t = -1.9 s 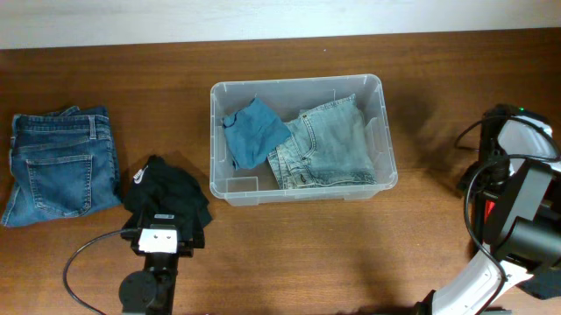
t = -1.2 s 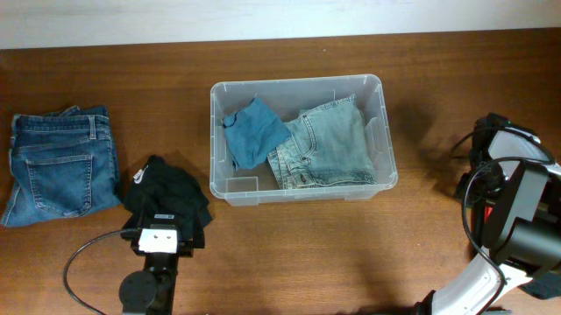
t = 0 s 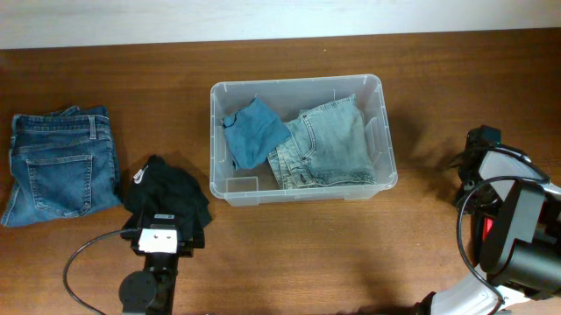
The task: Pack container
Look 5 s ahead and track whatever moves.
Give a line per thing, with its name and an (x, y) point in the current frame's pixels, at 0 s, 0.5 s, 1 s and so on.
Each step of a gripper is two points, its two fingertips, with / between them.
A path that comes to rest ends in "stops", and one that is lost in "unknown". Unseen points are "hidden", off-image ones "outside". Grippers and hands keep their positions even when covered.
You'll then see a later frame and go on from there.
black garment with red waistband: (524, 242) (524, 242) (524, 242) (478, 186) (431, 131) (363, 93) (316, 102) (288, 113) (296, 128) (307, 135) (338, 126)
robot's right gripper: (475, 216)/(515, 231) (480, 218)/(496, 224) (483, 219)/(483, 219) (457, 137)/(458, 137) (445, 83)/(445, 83) (360, 75)/(361, 75) (310, 91)/(310, 91) (292, 98)/(292, 98) (291, 120)/(291, 120) (314, 119)/(314, 119) (363, 97)/(364, 97)

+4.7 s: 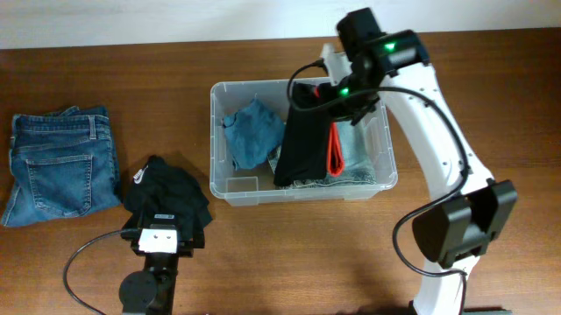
black garment with red waistband: (309, 136) (357, 119) (393, 107) hidden (381, 124) (361, 132) (332, 138) (321, 135) stops
robot's right gripper: (326, 115)/(327, 115) (387, 90)/(387, 90) (416, 73)/(416, 73) (418, 78)/(419, 78) (376, 95)/(376, 95) (340, 108)/(340, 108) (309, 119)/(310, 119) (275, 116)/(318, 117) (359, 94)/(405, 102) (558, 134)/outside outside

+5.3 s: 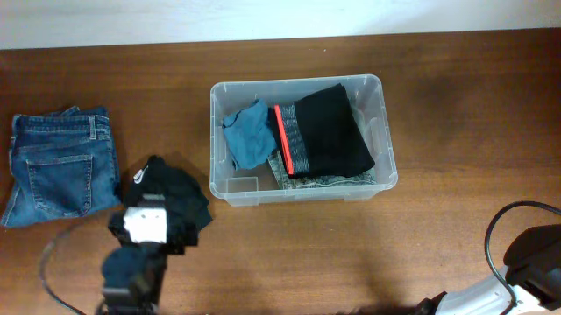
black garment with white logo: (167, 200) (167, 200) (168, 200) (169, 201) (168, 198) (160, 147) (226, 135) (259, 142) (259, 153) stops
robot's left gripper: (139, 198)/(190, 200) (133, 172)/(183, 169) (148, 197)/(186, 175) (151, 217)/(183, 190) (166, 203)/(174, 196) (143, 149)/(148, 146) (236, 112)/(243, 111) (255, 150)/(262, 150) (256, 165)/(263, 164) (247, 169)/(277, 168) (243, 150)/(272, 148)

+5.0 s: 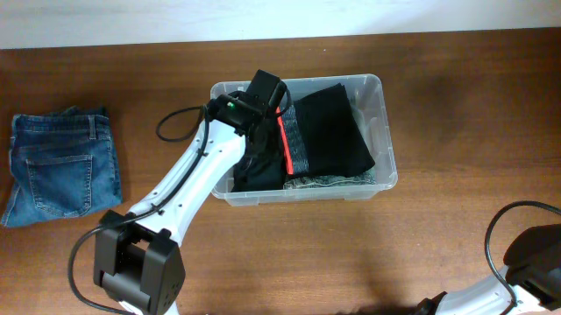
robot's left gripper: (243, 150)/(272, 148) (256, 146)/(256, 146) (254, 148)/(255, 148) (248, 140)/(251, 140) (234, 124)/(241, 124) (238, 134)/(245, 133) (139, 97)/(155, 89) (54, 158)/(63, 143) (43, 235)/(44, 214) (63, 244)/(67, 206) (62, 239)/(66, 203)

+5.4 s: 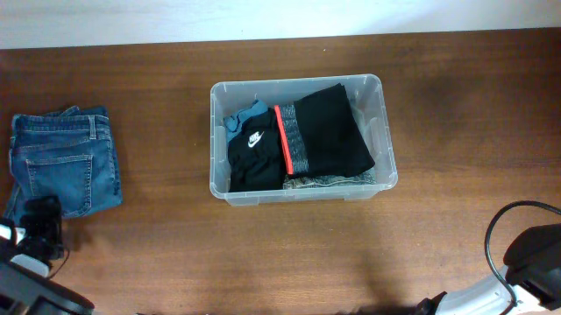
folded dark blue jeans: (63, 165) (65, 160) (66, 156) (73, 163) (82, 177) (88, 186) (89, 188) (90, 189) (91, 185) (93, 172) (89, 161)
robot's left gripper: (59, 231)/(56, 196) (66, 212)/(68, 177) (69, 203)/(69, 194) (78, 199)/(78, 194) (78, 221)/(79, 212) (89, 233)/(89, 217) (99, 242)/(99, 225) (106, 264)/(108, 223) (99, 239)/(100, 203) (103, 217)/(103, 213) (95, 186)/(95, 183)

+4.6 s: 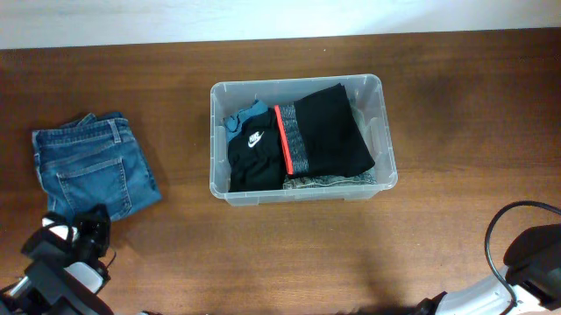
folded dark blue jeans: (93, 170) (88, 159) (92, 113) (180, 44) (293, 33) (359, 62) (362, 78) (367, 94) (365, 101) (357, 111) (341, 114)
robot's left gripper: (104, 210)/(104, 206) (89, 180)/(88, 176) (71, 119)/(72, 114) (153, 15)/(155, 13) (282, 4)/(283, 5) (345, 48)/(346, 50) (346, 64)/(346, 66) (357, 80)/(357, 81) (354, 85)/(354, 86) (333, 88)/(334, 87) (308, 103)/(311, 103)

